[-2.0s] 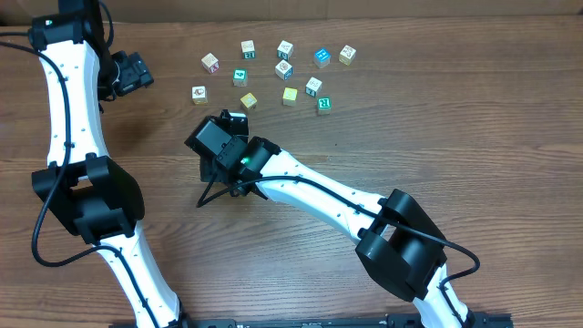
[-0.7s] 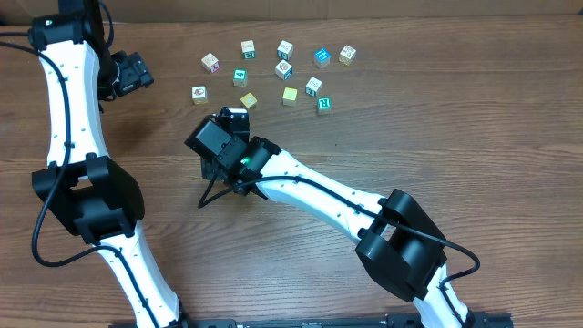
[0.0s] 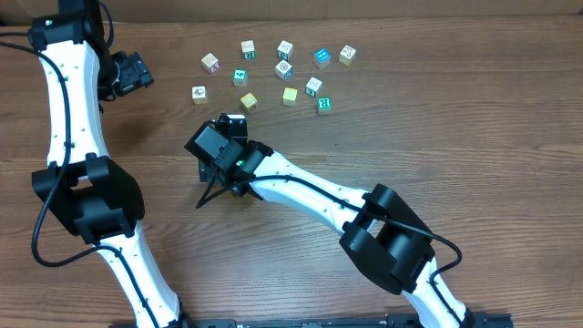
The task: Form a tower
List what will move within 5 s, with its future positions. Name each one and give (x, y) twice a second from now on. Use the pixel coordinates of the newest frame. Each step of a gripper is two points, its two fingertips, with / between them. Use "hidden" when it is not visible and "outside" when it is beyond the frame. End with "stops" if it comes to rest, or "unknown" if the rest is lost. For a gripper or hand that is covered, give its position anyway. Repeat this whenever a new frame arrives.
robot's right gripper: (210, 162)/(243, 161) (207, 161)/(240, 159) (204, 163)/(237, 160) (203, 164)/(237, 160) (203, 164)/(236, 160) (202, 164)/(238, 159) (205, 169)/(240, 164) (202, 173)/(238, 168) stops

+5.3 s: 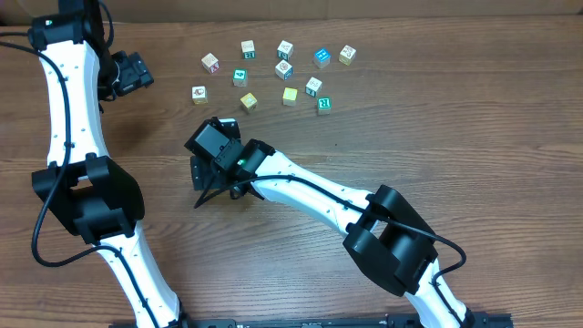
robot's right gripper: (200, 173)/(236, 167) (202, 172)/(238, 167) (201, 166)/(238, 158) (201, 166)/(238, 156) (200, 153)/(243, 143) (255, 105)/(303, 104) (334, 83)/(380, 92) (373, 43)/(421, 51) (364, 35)/(410, 38) (355, 56)/(398, 58) (352, 53)/(393, 55)

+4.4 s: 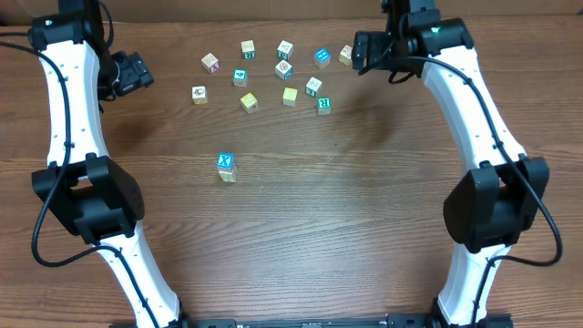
robot's right gripper: (356, 55)/(399, 57) (353, 53)/(395, 54) (348, 57)/(388, 57) (337, 72)/(375, 70) (319, 95)/(350, 90) (325, 104)/(343, 101) (322, 103)/(347, 99) (319, 97)/(347, 93) (321, 100)/(343, 96) (319, 100)/(340, 97) (318, 109)/(338, 106)

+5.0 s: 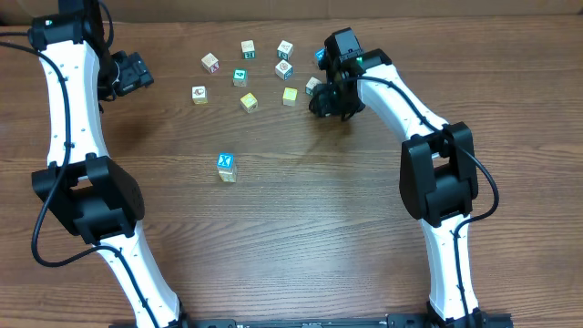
robot's right gripper: (318, 109)/(338, 106) (316, 106)/(335, 103) (314, 105)/(333, 102) (319, 106)/(335, 102) (309, 109)/(326, 103) (312, 103)/(329, 96) (313, 104)/(330, 97) stops

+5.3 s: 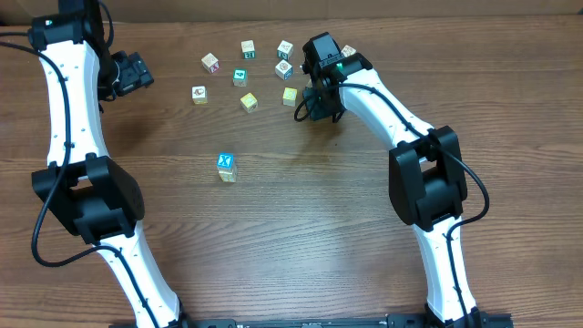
green R letter block: hidden hidden (322, 113) hidden hidden (238, 134) hidden hidden hidden hidden hidden
robot's right gripper: (315, 109)/(330, 104) (317, 110)/(328, 106) (321, 112)/(329, 110) (316, 92)/(324, 90) (294, 93)/(302, 93) (232, 133)/(241, 133) (219, 141)/(228, 142) (222, 152)/(231, 153) stops

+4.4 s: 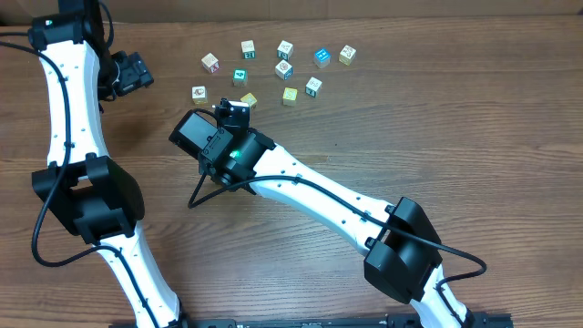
robot's left gripper: (104, 108)/(145, 87) (104, 108)/(145, 87) (104, 108)/(145, 87) (104, 108)/(145, 87) (104, 108)/(145, 87) (104, 108)/(145, 87) (104, 108)/(145, 87) (106, 108)/(147, 87) (106, 108)/(147, 87) (106, 107)/(147, 86) (102, 88)/(142, 66)
robot's right gripper: (224, 153)/(232, 154) (225, 156)/(234, 156) (224, 154)/(233, 154) (220, 155)/(234, 156) (214, 151)/(242, 153) (307, 106)/(349, 119) (444, 106)/(481, 130) (511, 95)/(541, 129) stops

